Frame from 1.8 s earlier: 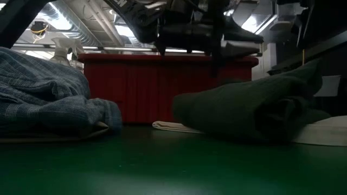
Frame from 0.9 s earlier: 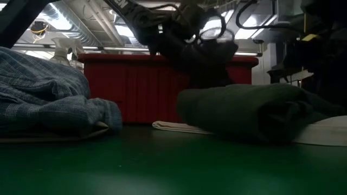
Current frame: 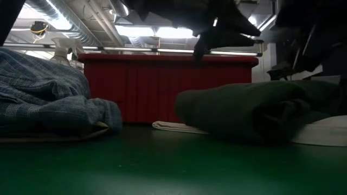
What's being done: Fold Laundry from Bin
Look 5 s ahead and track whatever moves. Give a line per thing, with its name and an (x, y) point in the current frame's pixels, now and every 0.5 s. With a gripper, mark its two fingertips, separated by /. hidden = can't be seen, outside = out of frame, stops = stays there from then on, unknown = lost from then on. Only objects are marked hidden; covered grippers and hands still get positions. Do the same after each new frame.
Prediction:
left gripper: (261, 34)/(255, 43) (271, 79)/(266, 85) (272, 114)/(266, 118) (262, 116)/(257, 120) (253, 76)/(245, 84) (237, 76)/(230, 82) (213, 96)/(206, 100) (205, 79)/(197, 85) (208, 53)/(197, 66) (205, 54)/(185, 74) (202, 82)/(180, 103)
right gripper: (292, 72)/(299, 73) (296, 90)/(303, 91) (303, 111)/(311, 112) (306, 116)/(314, 117) (292, 88)/(301, 89) (268, 89)/(275, 90) (266, 98)/(273, 100) (282, 99)/(290, 100) (294, 97)/(302, 99) stops

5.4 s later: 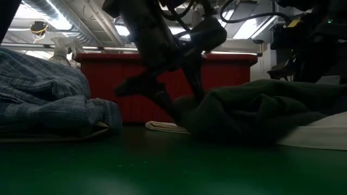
dark green folded garment: (260, 112) (261, 114) (265, 112) (254, 89) (224, 75) (190, 63) (157, 51) (133, 50) (112, 51) (72, 52) (44, 53)
left gripper: (203, 107)/(184, 126) (203, 114)/(187, 135) (196, 115)/(188, 127) (192, 67)/(184, 74) (178, 41)/(171, 47) (162, 24)/(155, 28) (145, 6)/(139, 10) outside outside outside outside
right gripper: (297, 99)/(305, 100) (297, 99)/(305, 100) (297, 99)/(305, 100) (299, 85)/(306, 86) (292, 77)/(299, 79) (283, 71)/(290, 74) (274, 66)/(281, 69) (261, 75)/(267, 78) (247, 87)/(252, 91) (231, 85)/(236, 88) (220, 79)/(226, 82)

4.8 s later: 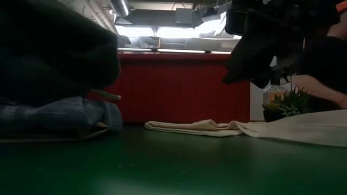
dark green folded garment: (46, 53) (41, 54) (38, 54) (38, 54) (38, 54) (38, 57) (37, 63) (36, 62) (36, 58) (33, 65) (28, 74)
blue plaid folded garment: (46, 97) (46, 102) (46, 102) (46, 102) (46, 102) (46, 102) (46, 102) (46, 102) (46, 102) (45, 104) (44, 106)
right gripper: (222, 81)/(227, 84) (219, 76)/(224, 79) (214, 60)/(219, 64) (206, 27)/(212, 31) (136, 9)/(142, 13) (70, 43)/(75, 48) (57, 73)/(61, 79) (54, 68)/(59, 73) (50, 34)/(55, 39) (49, 44)/(55, 52) (49, 65)/(56, 76)

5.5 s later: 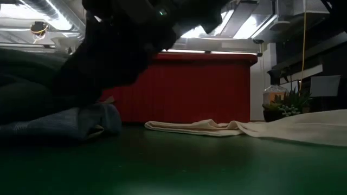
dark green folded garment: (24, 84) (23, 84) (5, 49) (5, 49) (5, 49) (3, 40) (2, 37) (6, 49) (6, 49) (6, 49) (12, 48)
blue plaid folded garment: (43, 108) (42, 111) (26, 103) (26, 103) (26, 103) (25, 102) (25, 101) (26, 103) (26, 103) (26, 103) (37, 104)
khaki folded garment: (46, 137) (44, 138) (23, 139) (23, 139) (23, 139) (23, 139) (23, 139) (23, 139) (23, 139) (23, 139) (31, 140)
right gripper: (50, 87)/(57, 100) (57, 103)/(63, 114) (97, 94)/(105, 102) (98, 94)/(107, 103) (91, 91)/(103, 99) (88, 88)/(103, 100) (99, 95)/(112, 105) (106, 97)/(119, 108) (116, 89)/(127, 101) (121, 90)/(131, 103) (147, 103)/(153, 110)

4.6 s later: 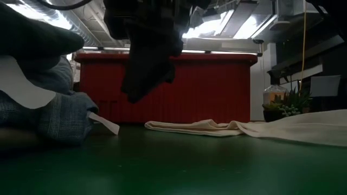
dark green folded garment: (6, 49) (13, 48) (46, 54) (61, 57) (56, 55) (54, 53) (63, 56) (70, 58) (70, 57) (68, 53) (69, 56)
blue plaid folded garment: (26, 103) (38, 104) (77, 115) (95, 116) (95, 116) (98, 115) (108, 115) (115, 116) (112, 114) (105, 109) (107, 111)
khaki folded garment: (23, 139) (32, 140) (70, 145) (87, 146) (87, 145) (89, 145) (96, 143) (102, 142) stops
right gripper: (121, 90)/(132, 103) (151, 105)/(157, 111) (187, 99)/(193, 103) (200, 95)/(205, 98) (196, 102)/(201, 104) (191, 104)/(196, 106) (197, 117)/(204, 118) (204, 138)/(212, 138) (191, 135)/(198, 136) (162, 123)/(169, 125) (178, 132)/(185, 133)

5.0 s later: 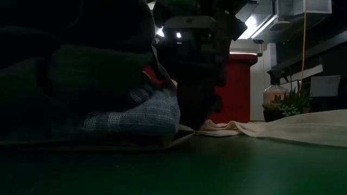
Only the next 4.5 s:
dark green folded garment: (69, 56) (69, 56) (69, 55) (71, 54) (72, 53) (72, 53) (67, 52) (58, 51) (50, 50) (43, 50)
blue plaid folded garment: (107, 111) (106, 111) (106, 110) (108, 108) (109, 107) (109, 107) (103, 107) (94, 107) (85, 107) (77, 106)
khaki folded garment: (101, 140) (100, 140) (99, 139) (99, 139) (99, 138) (99, 138) (95, 138) (89, 139) (83, 139) (76, 139)
right gripper: (179, 133)/(187, 134) (173, 130)/(180, 132) (169, 128)/(175, 130) (167, 127)/(173, 129) (165, 126)/(171, 128) stops

